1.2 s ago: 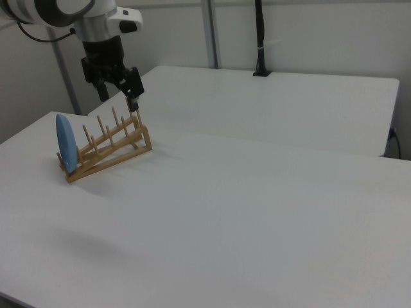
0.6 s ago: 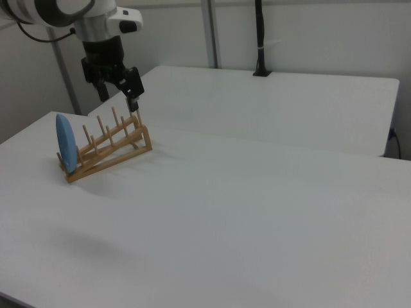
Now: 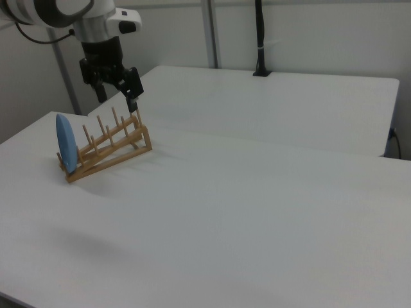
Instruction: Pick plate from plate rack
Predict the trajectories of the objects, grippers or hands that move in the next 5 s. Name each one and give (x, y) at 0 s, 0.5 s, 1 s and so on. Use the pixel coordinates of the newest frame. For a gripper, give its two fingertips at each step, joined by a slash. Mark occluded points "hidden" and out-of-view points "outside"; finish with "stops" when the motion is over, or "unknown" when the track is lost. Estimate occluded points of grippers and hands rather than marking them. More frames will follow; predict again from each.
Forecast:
blue plate: (67, 144) (67, 144) (67, 144) (67, 144) (67, 144) (67, 144) (67, 144) (66, 135) (64, 124) (62, 113) (73, 112)
gripper: (133, 110)/(106, 102) (136, 113)/(102, 110) (100, 104)/(65, 106) (70, 94)/(41, 97) (72, 111)/(49, 116) (79, 120)/(60, 126) (80, 127)/(65, 133) (73, 132)/(67, 134) (69, 131)/(67, 132) (67, 109)/(65, 110) (80, 104)/(78, 104)

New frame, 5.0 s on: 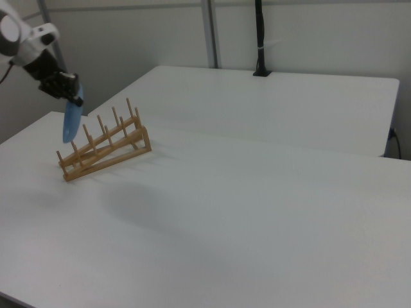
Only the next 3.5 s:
blue plate: (73, 112) (108, 138) (130, 163) (137, 187) (145, 211) (148, 217) stops
gripper: (82, 104)/(80, 105) (133, 124)/(130, 124) (164, 165)/(161, 164) (174, 203)/(171, 203) (179, 216)/(177, 215) (194, 213)/(171, 206) (187, 159)/(160, 148) (137, 123)/(117, 109)

